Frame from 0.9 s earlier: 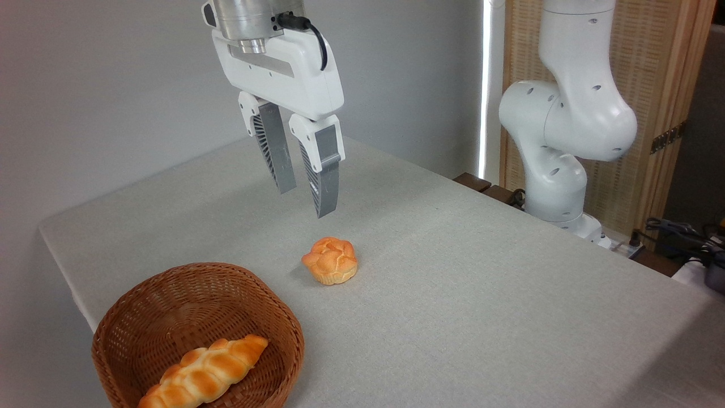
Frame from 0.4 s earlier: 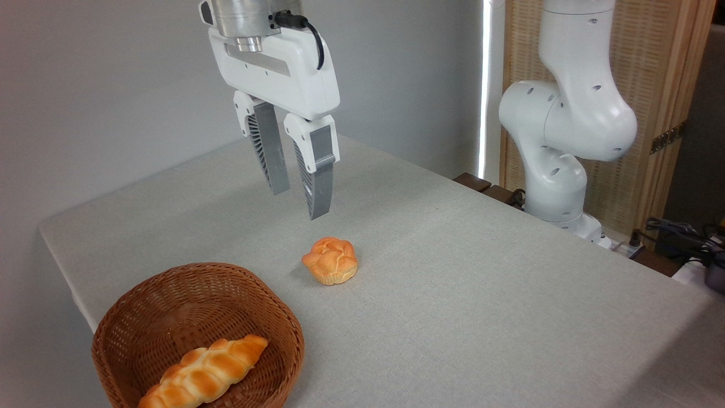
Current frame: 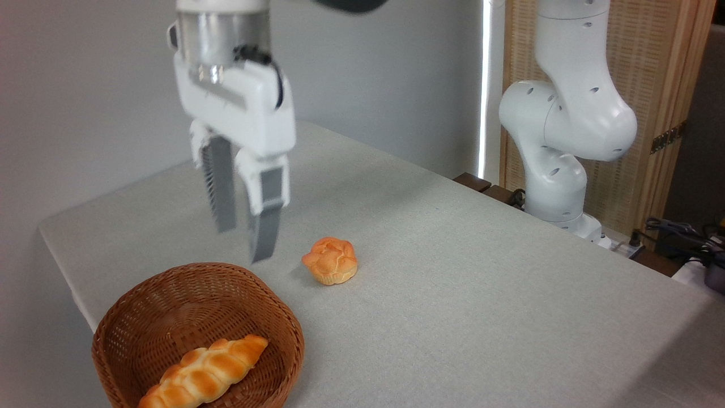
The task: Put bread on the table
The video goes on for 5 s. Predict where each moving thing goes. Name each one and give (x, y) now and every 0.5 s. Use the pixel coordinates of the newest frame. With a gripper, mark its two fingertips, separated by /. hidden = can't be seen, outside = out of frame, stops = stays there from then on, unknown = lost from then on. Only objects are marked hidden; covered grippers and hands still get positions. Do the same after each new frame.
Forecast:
long braided bread: (204, 373) (204, 373) (204, 373) (205, 375) (203, 375) (203, 375) (203, 374) (189, 338) (262, 289) (343, 275) (371, 279)
robot gripper: (227, 230)/(262, 260) (189, 297)/(216, 332) (191, 336)/(213, 372) (202, 355)/(220, 390) (205, 366)/(213, 394) (205, 367)/(212, 393) (203, 365)/(209, 386) (190, 324)/(200, 341) (262, 274)/(275, 286) (341, 266)/(352, 275) (368, 272)/(379, 282)

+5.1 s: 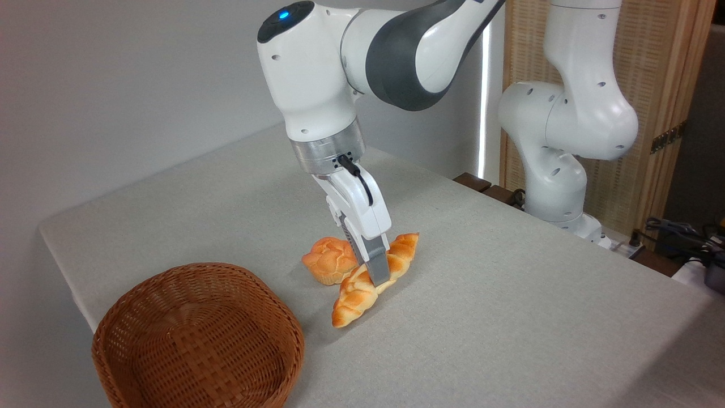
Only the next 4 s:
long braided bread: (374, 280) (384, 292) (397, 309) stops
robot gripper: (372, 273)/(382, 283) (367, 268)/(384, 287) (338, 236)/(368, 265) (295, 194)/(334, 220) (282, 187)/(324, 212) (281, 189)/(324, 215) stops

